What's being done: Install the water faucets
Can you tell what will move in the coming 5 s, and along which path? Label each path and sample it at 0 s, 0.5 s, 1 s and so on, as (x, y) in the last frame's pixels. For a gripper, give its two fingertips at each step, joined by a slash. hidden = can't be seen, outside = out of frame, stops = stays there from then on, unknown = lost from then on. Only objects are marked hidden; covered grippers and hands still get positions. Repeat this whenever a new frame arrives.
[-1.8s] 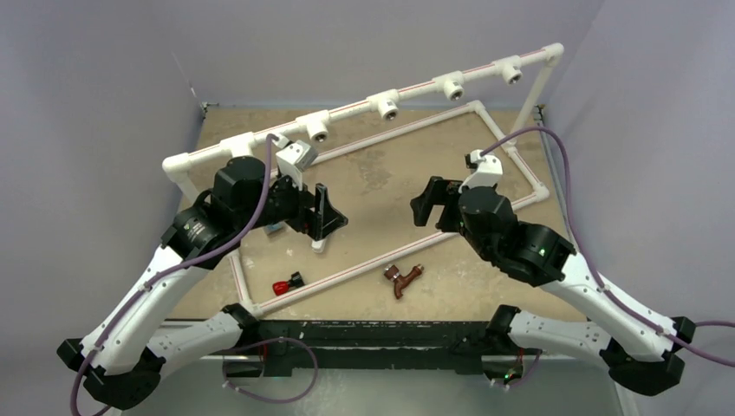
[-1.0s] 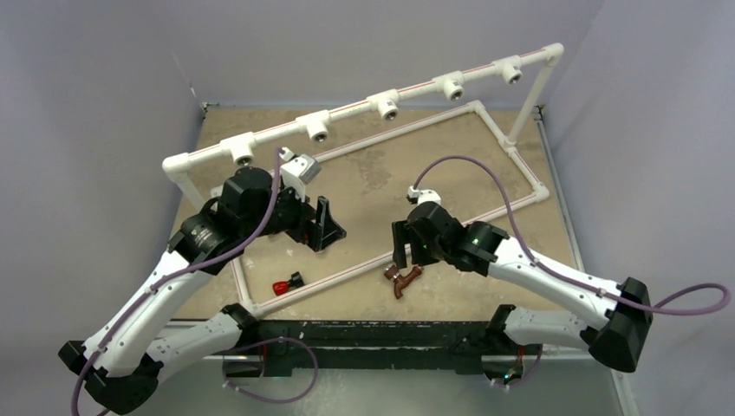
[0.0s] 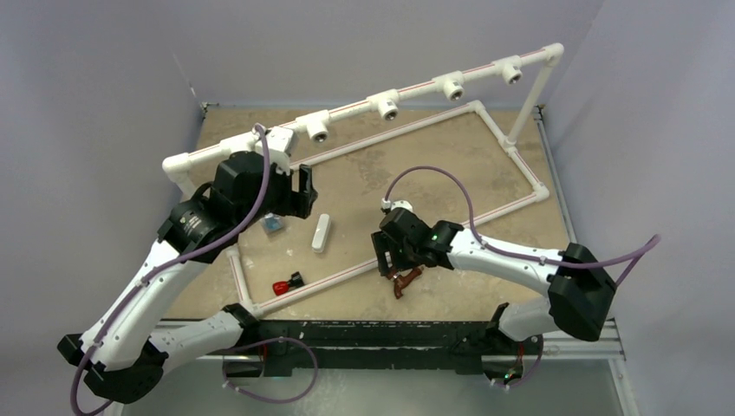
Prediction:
brown faucet with chrome knob: (401, 279) (401, 279) (401, 279) (399, 279) (391, 270) (371, 263) (357, 262) (348, 264) (340, 266) (333, 265) (326, 263)
white PVC pipe frame: (370, 170) (366, 163) (363, 155) stops
red and black faucet: (288, 284) (279, 266) (270, 248) (268, 245) (270, 249) stops
robot's left gripper: (285, 183)/(316, 192) (263, 163)/(279, 165) (244, 139)/(255, 138) (248, 137)/(260, 135) (273, 174)/(286, 174) (296, 214)/(310, 215) (308, 229)/(321, 232) (324, 233)/(323, 240) (326, 242)/(320, 244) (326, 244)/(320, 244) (328, 248)/(326, 248)
robot's right gripper: (381, 267)/(407, 259) (378, 275)/(403, 265) (379, 278)/(404, 268) (386, 279)/(404, 271) (390, 276)/(400, 271) (360, 256)/(369, 250) (346, 266)/(350, 255) (345, 280)/(342, 266) (341, 284)/(336, 267) (327, 280)/(321, 264) (321, 279)/(316, 263)

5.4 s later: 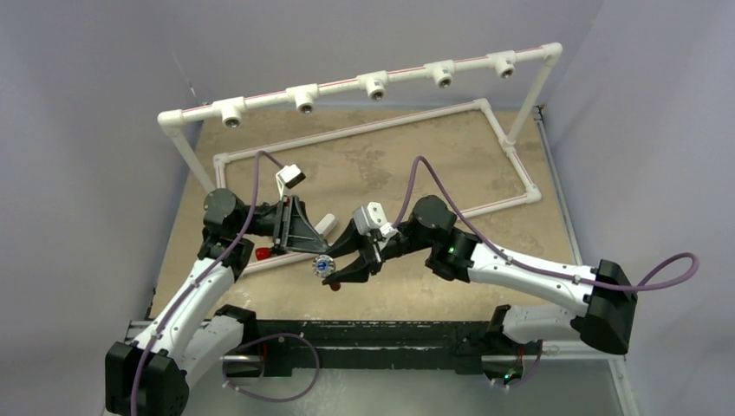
brown faucet with chrome knob: (326, 263) (335, 255) (339, 237) (338, 224) (336, 216) (336, 215) (336, 215) (337, 214) (349, 208) (379, 194) (421, 161)
robot's left gripper: (331, 249)/(329, 248) (335, 245)/(334, 242) (331, 225)/(331, 221) (327, 215)/(327, 210) (326, 211)/(326, 206) (325, 210)/(325, 205) (326, 210)/(326, 204) (326, 209)/(326, 203) (327, 211)/(327, 198) (324, 210)/(330, 196) (318, 145)/(330, 144)
robot's right gripper: (321, 276)/(317, 261) (342, 266)/(343, 233) (349, 263)/(354, 234) (340, 239)/(351, 217) (345, 237)/(354, 217) (341, 233)/(349, 216) (339, 229)/(346, 215) (341, 219)/(342, 217) (344, 220)/(346, 216) (379, 208)/(382, 205) (425, 172)/(430, 171)

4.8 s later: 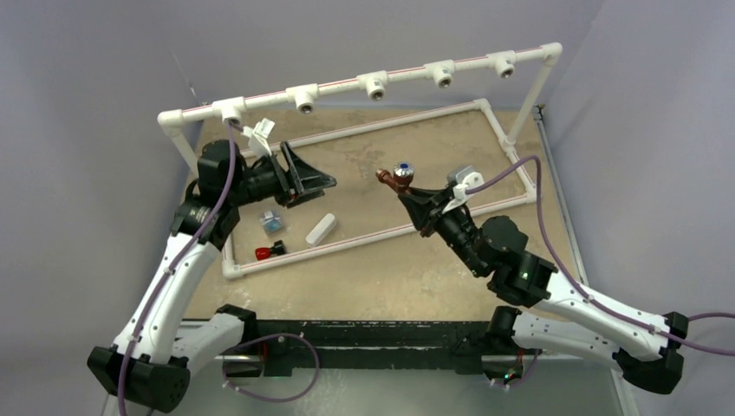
brown faucet with chrome knob: (399, 180) (443, 141) (468, 119) (492, 104) (516, 89) (535, 73) (525, 86) (520, 90) stops
robot's left gripper: (324, 188)/(334, 179) (317, 98)/(326, 100) (315, 42)/(316, 42) (317, 37)/(318, 37) (318, 47)/(319, 47) stops
robot's right gripper: (403, 191)/(407, 188) (446, 151)/(451, 150) (467, 131)/(472, 130) (500, 109)/(505, 110) (522, 100)/(527, 101) (532, 84)/(537, 84) (519, 106)/(523, 105) (520, 103)/(525, 102) (518, 103)/(523, 102) stops

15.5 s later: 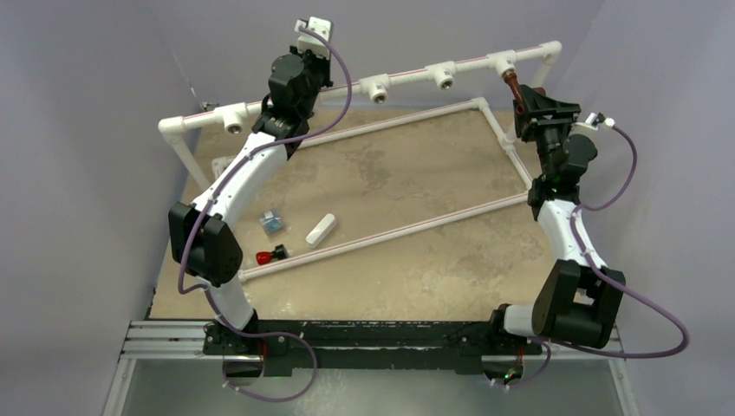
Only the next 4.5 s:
robot's right gripper: (523, 86)/(517, 98) (524, 92)/(520, 109) (531, 95)/(550, 107) (505, 107)/(538, 97) (515, 114)/(548, 97) (520, 105)/(547, 88) (524, 90)/(533, 84) (523, 92)/(533, 87) (517, 96)/(529, 93) (514, 94)/(526, 93)

